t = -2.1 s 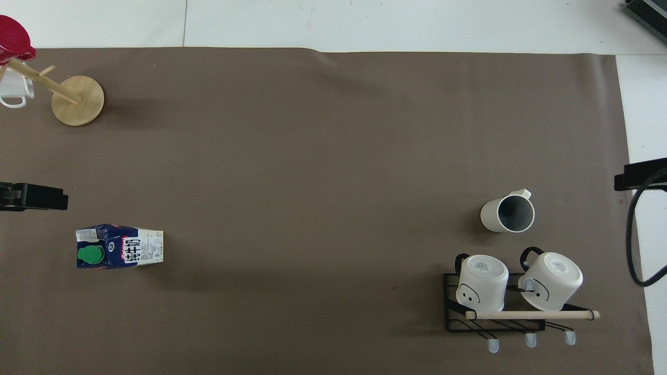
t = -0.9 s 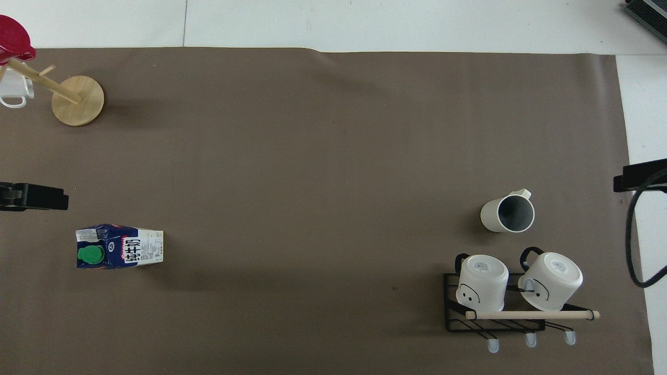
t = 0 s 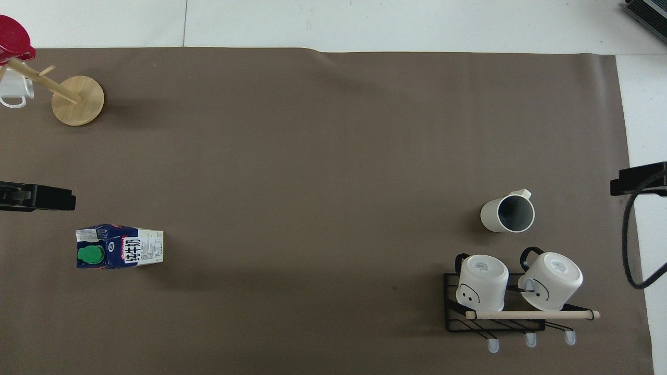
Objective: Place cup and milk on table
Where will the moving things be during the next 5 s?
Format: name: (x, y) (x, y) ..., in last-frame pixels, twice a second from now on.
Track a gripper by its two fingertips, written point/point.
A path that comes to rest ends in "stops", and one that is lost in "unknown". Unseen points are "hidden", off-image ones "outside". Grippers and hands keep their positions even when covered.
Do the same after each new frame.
white cup with dark interior: (508, 214) (508, 214) (508, 214) (508, 214) (508, 214) (505, 213) (489, 203) (467, 190) (426, 201) hidden hidden
robot's left gripper: (68, 201)/(6, 200) (68, 202)/(6, 200) (68, 208)/(6, 207) (68, 214)/(6, 213) (71, 220)/(10, 219) (75, 230)/(14, 229) (85, 238)/(28, 237) (91, 242)/(36, 239) (98, 240)/(47, 237) (112, 243)/(64, 239) (122, 245)/(76, 241)
robot's right gripper: (649, 191)/(590, 187) (572, 192)/(524, 191) (533, 200)/(491, 200) (512, 203)/(474, 204) (505, 206)/(475, 207) (486, 204)/(484, 204) (477, 179)/(476, 178) (420, 187)/(418, 186) (355, 208)/(353, 207) (329, 216)/(327, 215) (329, 217)/(328, 216)

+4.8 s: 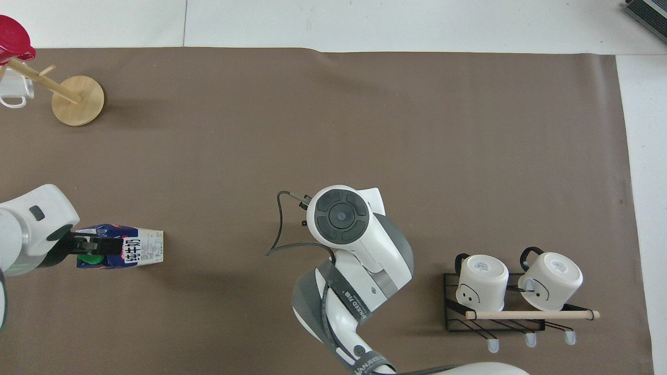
blue and white milk carton: (119, 247) (119, 247) (119, 246) (118, 245) (119, 242) (122, 241) (217, 244) (264, 244) (286, 232) stops
robot's left gripper: (119, 244)/(73, 240) (122, 243)/(77, 239) (117, 242)/(86, 239) (114, 241)/(87, 238) (112, 238)/(88, 237) (180, 234)/(155, 234) (251, 241)/(227, 243) (289, 225)/(267, 228) (294, 222)/(271, 224) (304, 221)/(260, 226) (283, 227)/(233, 231)
robot's right gripper: (329, 216)/(328, 216) (334, 219)/(323, 212) (382, 201)/(342, 184) (462, 204)/(414, 195) (526, 215)/(478, 208) (575, 213)/(528, 207) (613, 205)/(565, 200) (644, 181)/(589, 175) (663, 169)/(604, 167) stops

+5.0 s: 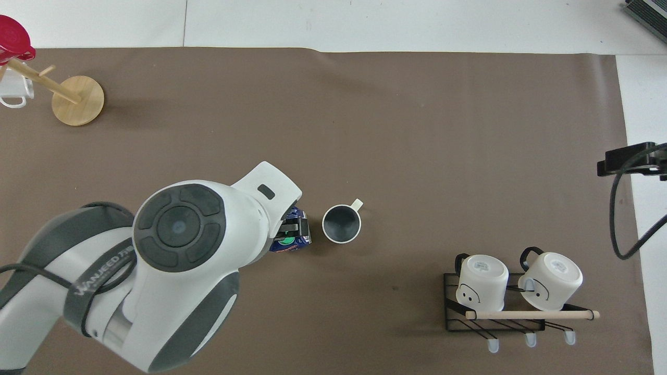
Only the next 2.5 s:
robot's left gripper: (277, 227)/(226, 230) (168, 201)/(110, 199) (93, 200)/(32, 195) (72, 202)/(11, 196) stops
robot's right gripper: (664, 172)/(605, 168) outside/(612, 168) outside/(610, 170) outside/(608, 186) stops

